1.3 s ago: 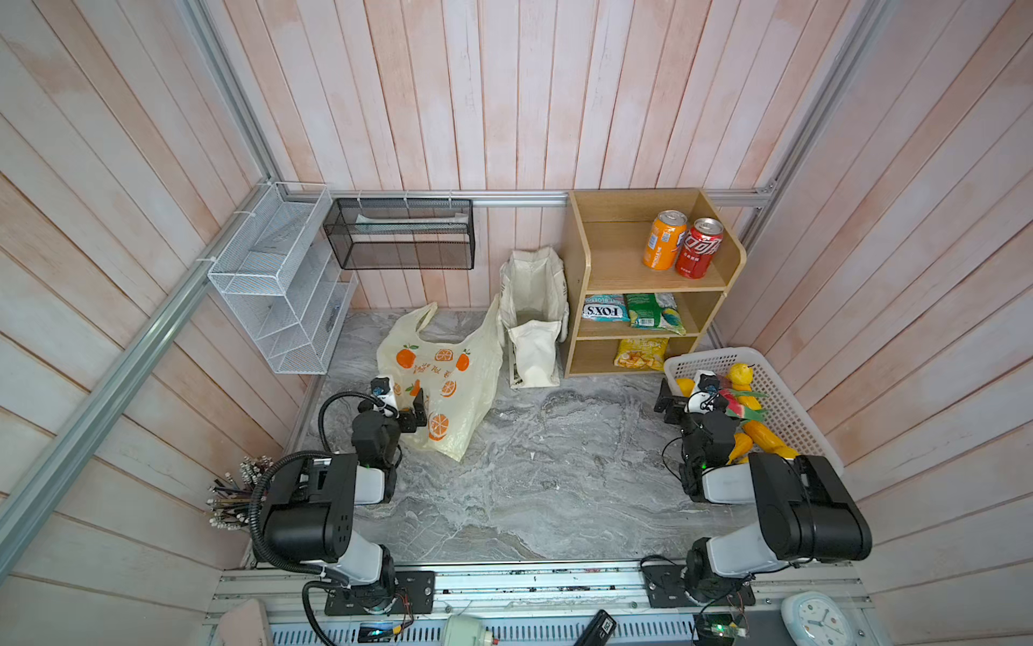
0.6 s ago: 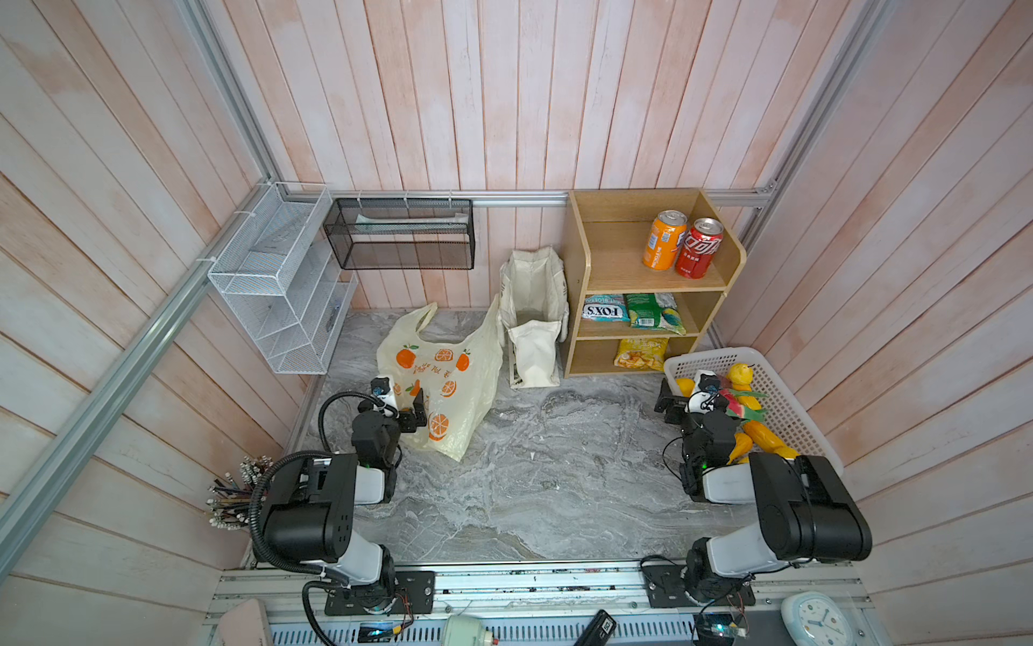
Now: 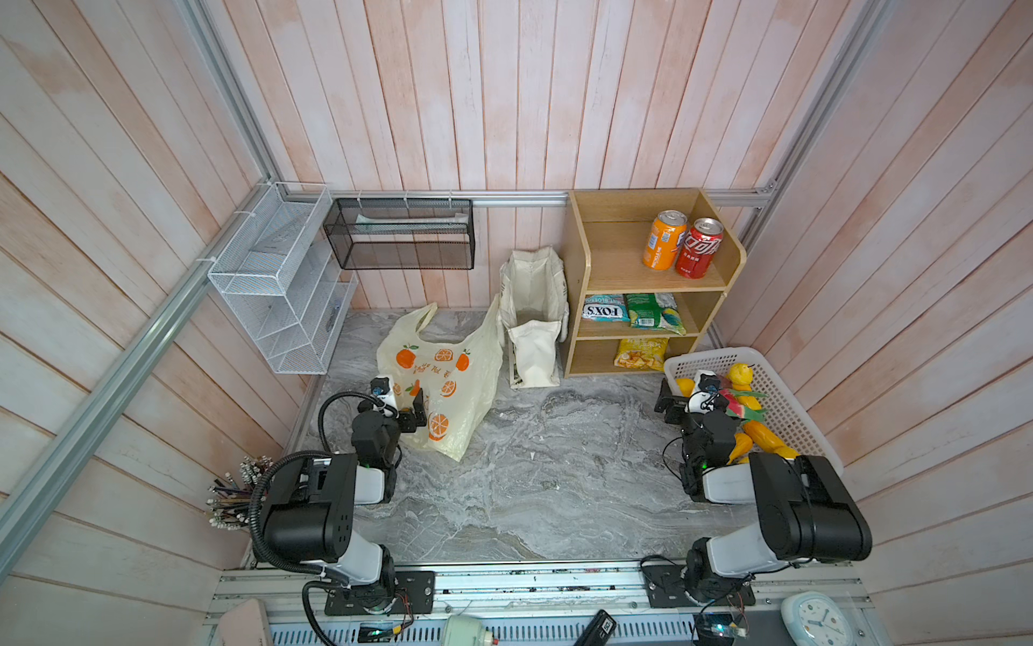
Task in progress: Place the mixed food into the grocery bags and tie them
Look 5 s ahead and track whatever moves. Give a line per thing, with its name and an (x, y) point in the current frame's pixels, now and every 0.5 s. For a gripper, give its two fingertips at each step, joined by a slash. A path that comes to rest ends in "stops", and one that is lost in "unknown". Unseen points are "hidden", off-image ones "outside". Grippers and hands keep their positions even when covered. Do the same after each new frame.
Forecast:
cream canvas tote bag: (534, 317) (534, 317) (534, 317) (534, 317) (534, 317) (535, 317) (535, 333) (542, 367) stops
orange-print plastic bag: (442, 378) (442, 378) (442, 378) (442, 378) (442, 378) (441, 379) (432, 395) (412, 417) (411, 411) (409, 403) (405, 385)
robot's left gripper: (383, 392)/(421, 391) (369, 379)/(409, 375) (381, 350)/(417, 336) (478, 340)/(510, 328) (502, 331)/(526, 318) (509, 326)/(519, 320) (513, 336)/(513, 336) (516, 390)/(526, 387) (474, 422)/(498, 413) (455, 470)/(481, 460) (421, 429)/(445, 414)
robot's right gripper: (664, 381)/(705, 385) (676, 367)/(717, 376) (672, 362)/(700, 378) (595, 382)/(625, 384) (602, 387)/(633, 389) (604, 389)/(636, 392) (605, 372)/(633, 374) (591, 367)/(621, 367) (578, 356)/(609, 356) (568, 350)/(600, 350) (563, 354)/(590, 353)

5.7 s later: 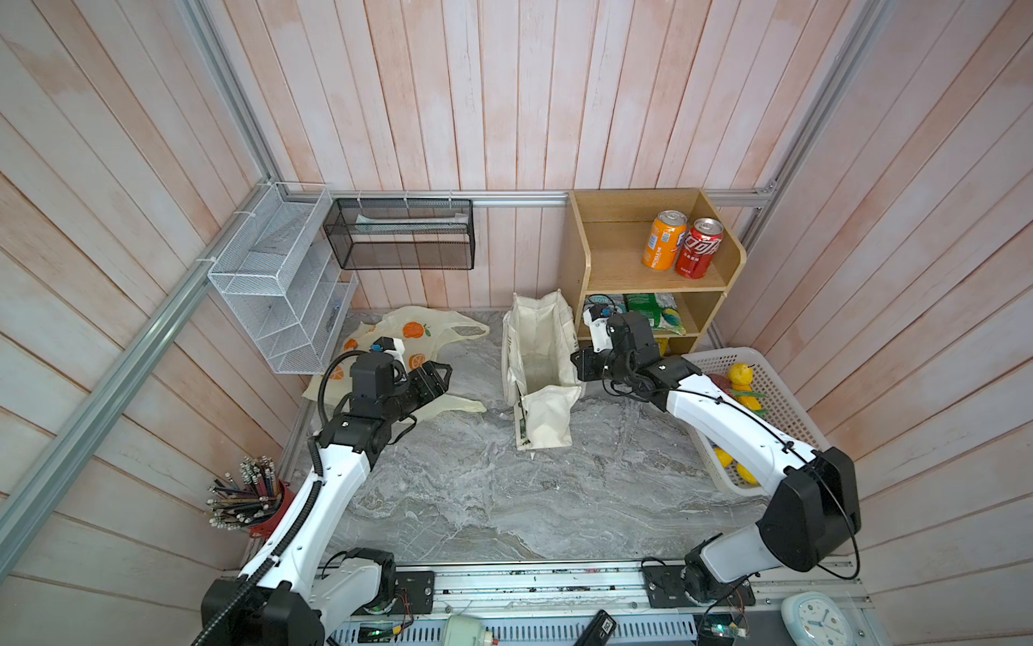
cream canvas tote bag: (542, 367) (537, 384) (544, 393) (546, 393) (554, 391) (556, 398) (558, 405) stops
robot's left gripper: (428, 384)/(451, 370) (484, 368)/(509, 358) (499, 382)/(525, 372) (515, 384)/(519, 383) (522, 377)/(523, 377) (529, 387)/(536, 386) (530, 385)/(530, 385) (534, 385)/(534, 385) (540, 387)/(540, 387) stops
robot's right gripper: (571, 357)/(574, 357) (563, 369)/(564, 369) (572, 381)/(573, 381) (574, 380)/(576, 380) (594, 388)/(595, 388) (584, 388)/(603, 388) (631, 300)/(661, 306) (723, 236)/(758, 252) (702, 238)/(734, 250) (688, 237)/(720, 246) (682, 235)/(715, 243)

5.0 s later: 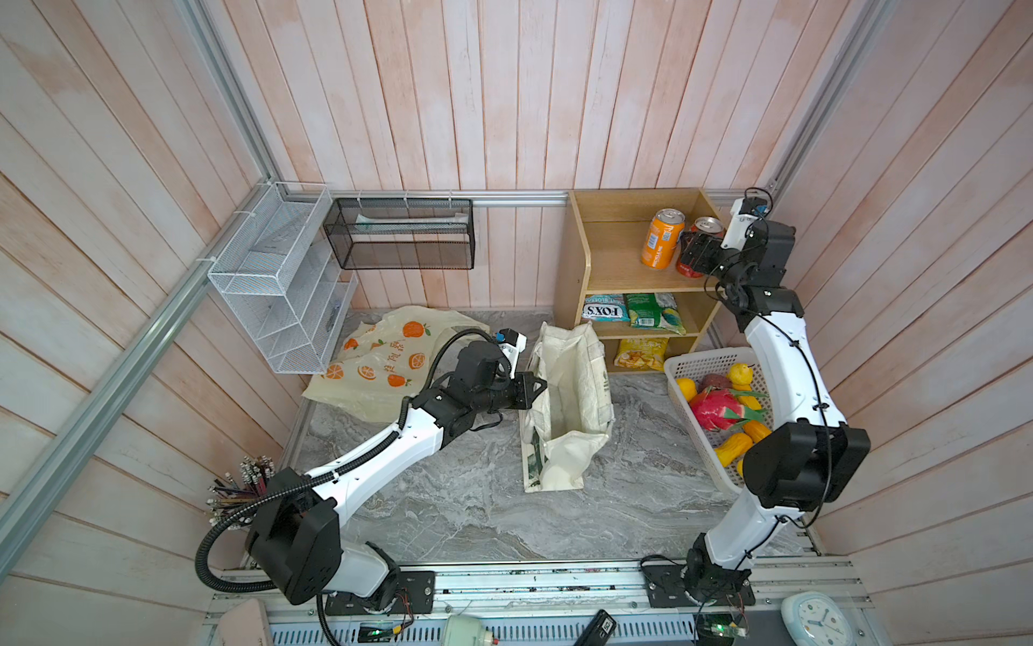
red cola can: (699, 247) (700, 245) (700, 245) (703, 255) (692, 267) (601, 321) hidden hidden hidden hidden (546, 406)
robot's left gripper: (546, 386)/(546, 386) (546, 386)/(546, 386) (546, 386)/(546, 386) (547, 387)/(547, 387) (547, 388)/(547, 388) (547, 388)/(547, 388) (539, 389)/(539, 389) (535, 390)/(535, 390) (529, 395)/(529, 395) stops
robot's right gripper: (682, 235)/(715, 243) (682, 233)/(714, 241) (685, 233)/(712, 238) (689, 244)/(716, 250) (685, 255)/(712, 261) (580, 311)/(607, 305) (552, 371)/(576, 363) (538, 383)/(562, 375) (531, 401)/(558, 390) (527, 397)/(557, 383) (582, 348)/(615, 343)

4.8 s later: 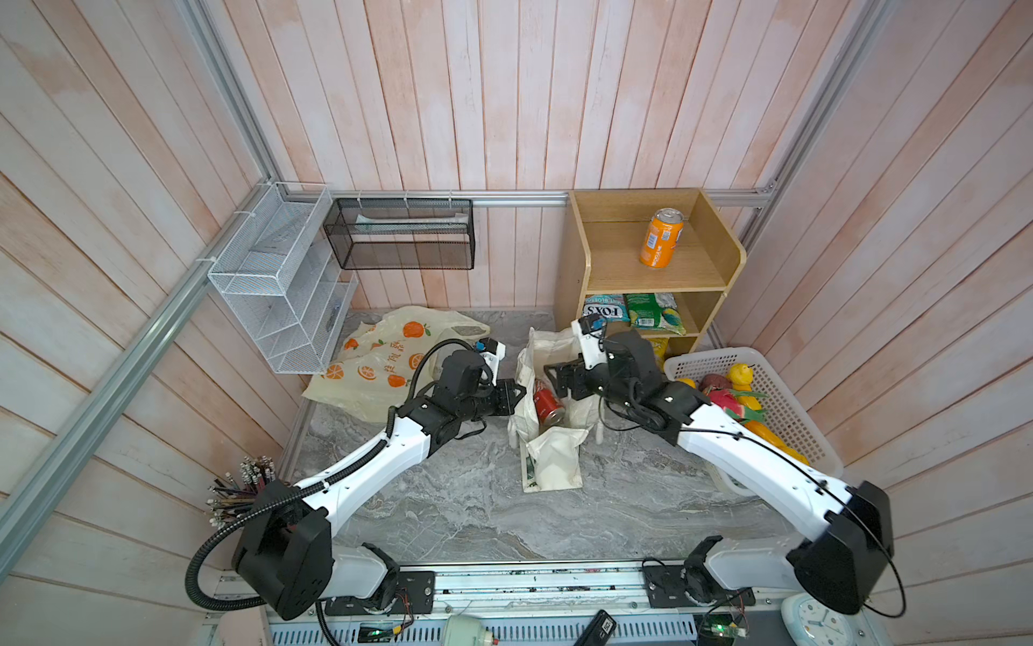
green snack packet: (654, 310) (654, 310) (654, 310) (654, 310) (654, 310) (654, 309) (654, 308) (650, 318) (638, 362) (626, 405) (621, 451)
robot's right gripper: (546, 368)/(578, 357) (633, 353)/(658, 361) (654, 337)/(667, 352) (643, 331)/(653, 348) (640, 319)/(648, 334) (638, 318)/(645, 331) (641, 318)/(646, 329) (645, 324)/(645, 325) (653, 330)/(653, 331) (665, 328)/(665, 329) (653, 321)/(654, 322)

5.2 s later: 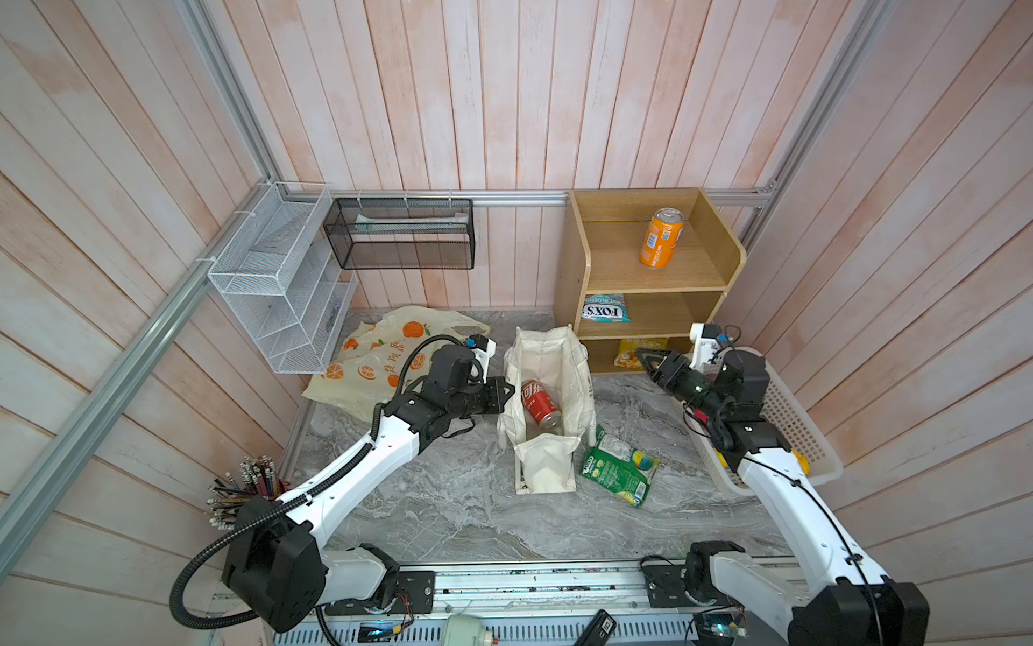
green snack packet: (621, 467) (620, 468) (620, 468) (622, 457) (642, 431) (647, 349) (578, 337) (559, 380) (545, 410) (541, 416) (539, 420)
robot's right gripper: (638, 350)/(646, 358) (630, 435)/(654, 458) (627, 454)/(649, 479) (634, 470)/(636, 473) (649, 421)/(649, 422) (674, 337)/(674, 337) (588, 332)/(589, 332) (556, 374)/(556, 374) (542, 403)/(543, 403) (533, 418)/(540, 419) (536, 409)/(559, 410)

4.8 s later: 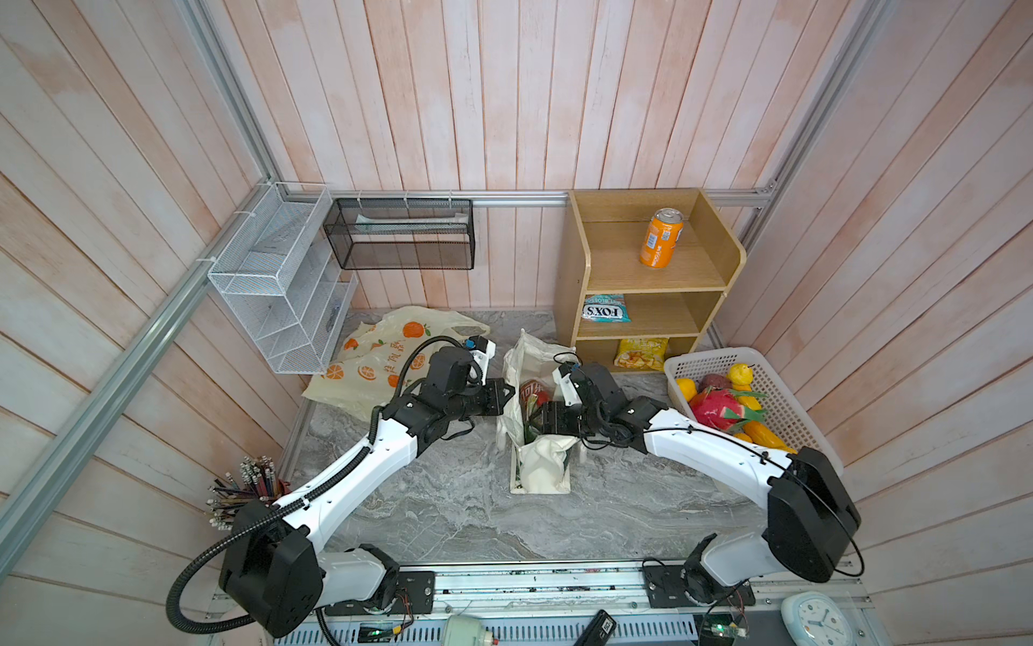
cream canvas tote bag: (542, 412) (541, 410) (541, 409) (532, 387) (523, 382) (516, 390) (512, 391) (515, 388) (522, 385) stops
red cola can: (537, 404) (536, 405) (536, 405) (534, 389) (524, 385) (518, 389) (523, 387) (527, 386) stops
green snack packet: (539, 420) (539, 420) (539, 420) (531, 401) (521, 394) (521, 398) (527, 395) stops
robot's left gripper: (514, 392)/(514, 392) (511, 391)/(511, 391) (509, 392)/(509, 392) (495, 374)/(495, 374) (484, 355)/(484, 355) (445, 365)/(463, 362) (423, 362)/(444, 359) (454, 327)/(460, 326) (418, 344)/(438, 339) (417, 352)/(438, 350) (414, 353)/(434, 352)
robot's right gripper: (530, 420)/(552, 421) (556, 378)/(579, 377) (578, 391)/(603, 395) (563, 363)/(564, 363) (556, 359)/(557, 359) (558, 369)/(559, 369) (558, 369)/(558, 369) (560, 370)/(561, 370) (567, 372)/(568, 372) (561, 362)/(579, 363) (596, 365)/(614, 366)

